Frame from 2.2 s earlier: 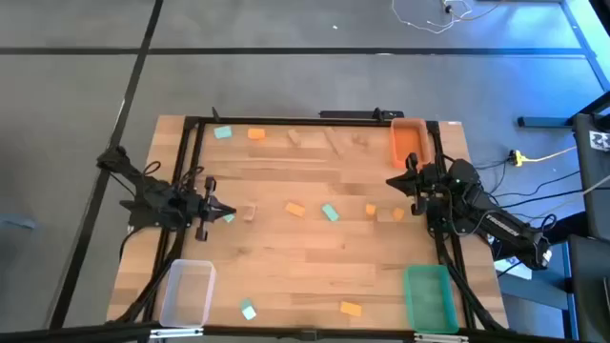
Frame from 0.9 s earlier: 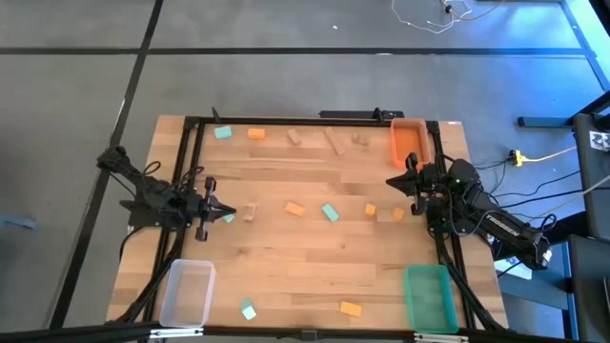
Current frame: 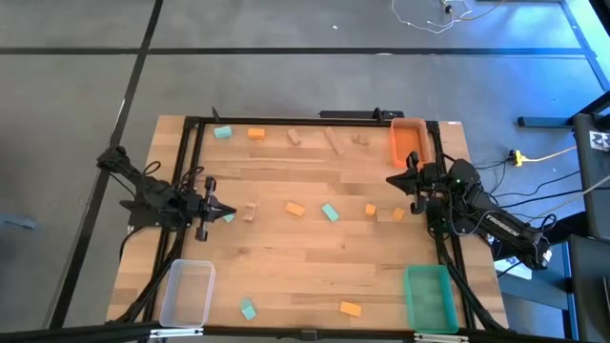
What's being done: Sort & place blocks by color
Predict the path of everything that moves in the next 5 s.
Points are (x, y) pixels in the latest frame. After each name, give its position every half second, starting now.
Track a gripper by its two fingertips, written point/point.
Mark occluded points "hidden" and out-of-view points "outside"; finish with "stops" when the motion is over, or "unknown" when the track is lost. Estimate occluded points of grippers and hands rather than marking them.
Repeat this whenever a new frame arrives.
robot's left gripper: (236, 212)/(236, 212) (236, 212)/(236, 212) (236, 195)/(236, 195) (236, 196)/(236, 196) (236, 196)/(236, 196) (229, 188)/(229, 188) (234, 189)/(234, 189) stops
robot's right gripper: (386, 180)/(386, 179) (388, 170)/(388, 170) (397, 157)/(397, 157) (408, 179)/(408, 179) (399, 184)/(401, 181) (392, 185)/(395, 179) (385, 194)/(384, 186) (371, 204)/(373, 197) (370, 213)/(372, 206) stops

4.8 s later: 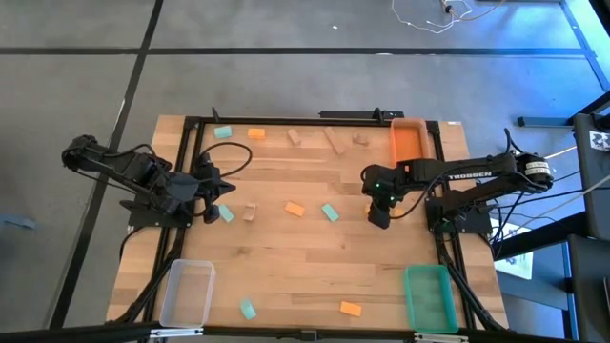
robot's left gripper: (236, 188)/(236, 188) (236, 188)/(236, 188) (236, 188)/(236, 188) (236, 188)/(236, 188) (236, 189)/(236, 189) (237, 187)/(237, 187) (241, 174)/(241, 174) (254, 163)/(254, 163) (260, 162)/(260, 162) stops
robot's right gripper: (369, 215)/(370, 209) (368, 212)/(370, 206) (368, 213)/(371, 203) (369, 215)/(372, 205) (366, 216)/(368, 208) (363, 215)/(365, 208) (364, 178)/(368, 172) (399, 147)/(406, 144) (408, 150)/(415, 148) (404, 151)/(411, 150) (402, 153)/(414, 150)

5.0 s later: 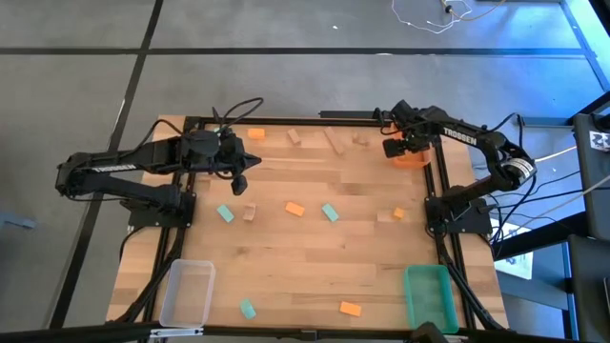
robot's right gripper: (402, 153)/(414, 150) (409, 171)/(421, 167) (405, 197)/(414, 189) (403, 211)/(407, 200) (398, 221)/(400, 210) (398, 219)/(401, 209) (397, 219)/(401, 208) (397, 221)/(401, 211) (396, 221)/(399, 214) (388, 205)/(394, 200) (401, 164)/(408, 160)

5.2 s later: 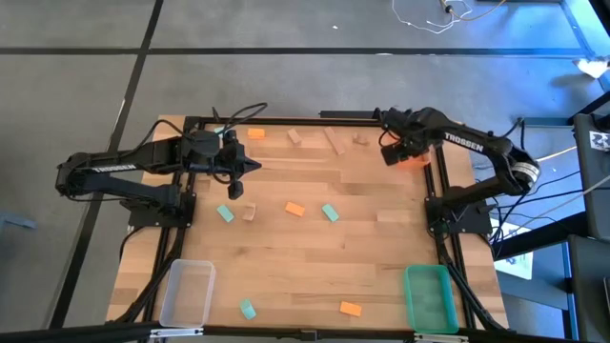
robot's left gripper: (262, 166)/(262, 166) (262, 166)/(262, 166) (262, 166)/(262, 166) (259, 168)/(259, 168) (248, 175)/(248, 175) (248, 175)/(248, 175) (248, 176)/(248, 176) (248, 177)/(248, 177) (241, 179)/(243, 182) (239, 170)/(246, 185) (233, 177)/(242, 194)
robot's right gripper: (405, 156)/(413, 154) (406, 157)/(413, 154) (402, 156)/(416, 152) (398, 145)/(407, 142) (367, 153)/(367, 152) (352, 188)/(352, 188) (346, 190)/(346, 189) stops

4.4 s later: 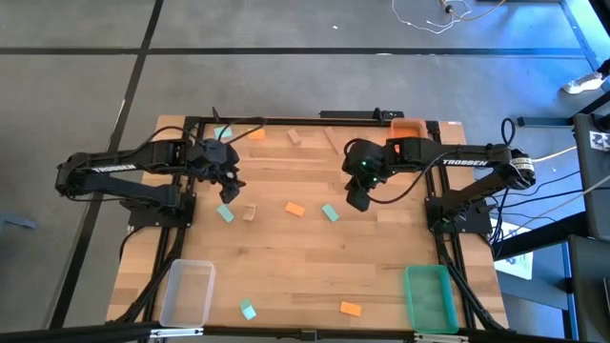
robot's left gripper: (239, 171)/(246, 184) (233, 172)/(242, 189) (232, 197)/(245, 209) (237, 202)/(253, 212) (247, 207)/(263, 216) (246, 209)/(262, 220) (244, 211)/(256, 219) (247, 218)/(252, 222) (240, 234)/(243, 240) (197, 267)/(201, 273) (191, 276)/(196, 282)

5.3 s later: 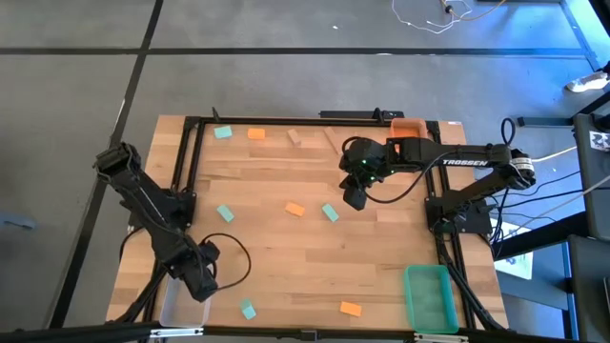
robot's left gripper: (191, 274)/(197, 283) (208, 261)/(215, 269) (227, 233)/(234, 241) (235, 217)/(241, 225) (237, 211)/(243, 219) (240, 202)/(246, 211) (240, 199)/(247, 208) (241, 200)/(247, 208) (241, 200)/(247, 208) (242, 200)/(247, 209) (245, 195)/(249, 204)
robot's right gripper: (340, 187)/(340, 187) (332, 184)/(332, 184) (329, 182)/(329, 182) (333, 187)/(334, 185) (344, 186)/(351, 178) (336, 208)/(344, 200) (328, 218)/(337, 211) (326, 216)/(334, 209) (329, 216)/(334, 212) (332, 213)/(336, 207) (345, 216)/(349, 210)

